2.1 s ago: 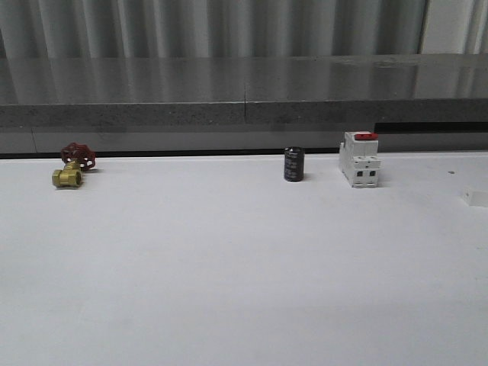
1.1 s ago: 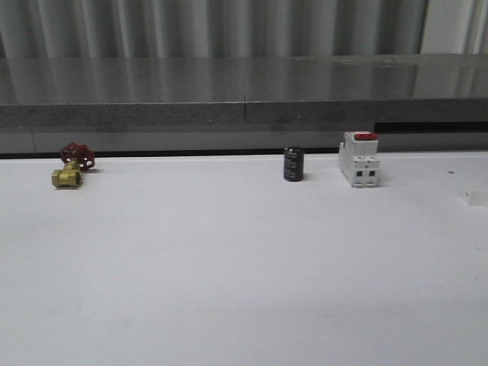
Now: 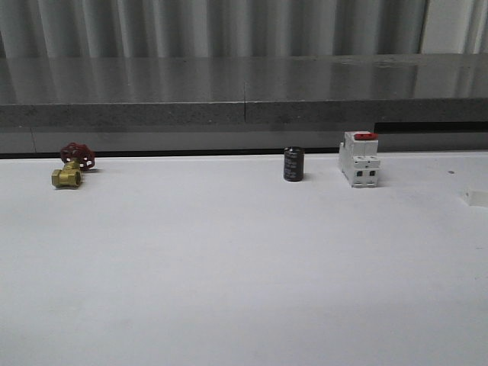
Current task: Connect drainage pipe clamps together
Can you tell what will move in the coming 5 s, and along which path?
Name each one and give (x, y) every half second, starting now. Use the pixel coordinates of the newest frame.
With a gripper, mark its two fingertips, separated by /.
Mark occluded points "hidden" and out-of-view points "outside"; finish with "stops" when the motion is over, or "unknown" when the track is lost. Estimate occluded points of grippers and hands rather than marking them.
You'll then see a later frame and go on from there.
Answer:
white half-ring pipe clamp: hidden hidden hidden hidden hidden hidden hidden (86, 165) (149, 199) (169, 219) (166, 227)
robot's left gripper: outside outside outside outside outside outside outside (15, 164)/(26, 164) (132, 196)/(143, 197) (141, 212)/(151, 213) (125, 210)/(161, 215)

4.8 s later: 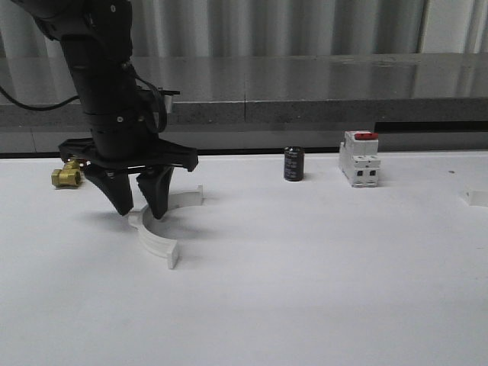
robot's left gripper: (132, 212)/(158, 215) (125, 161)/(162, 164) outside outside outside stops

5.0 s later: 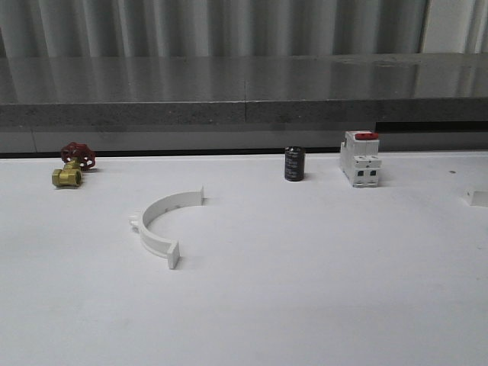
white half-ring pipe clamp: (478, 198) (478, 198) (452, 188) (426, 178) (351, 179) (262, 201) (247, 203) (240, 212) (231, 223) (226, 221) (221, 221)
robot's right gripper: outside outside outside outside (375, 180)/(393, 182) (271, 198)/(288, 198) (264, 199)/(281, 199) (256, 203)/(273, 205) (251, 221)/(269, 224) (246, 224)/(263, 227) (243, 222)/(260, 226)

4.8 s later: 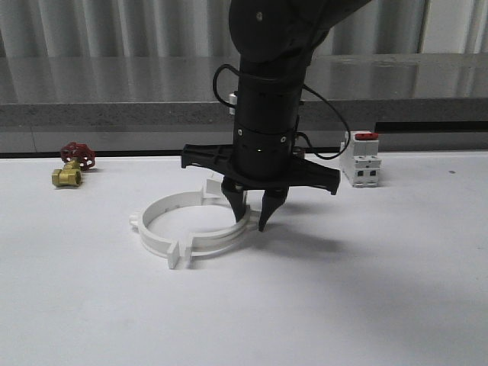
white half-ring pipe clamp: (223, 220) (219, 222) (215, 223) (213, 226) stops
robot's right gripper: (244, 222)/(261, 226) (241, 222)/(257, 226) (237, 225)/(254, 228) (231, 225)/(254, 230) (220, 218)/(258, 227) (283, 119)/(323, 119) outside outside stops

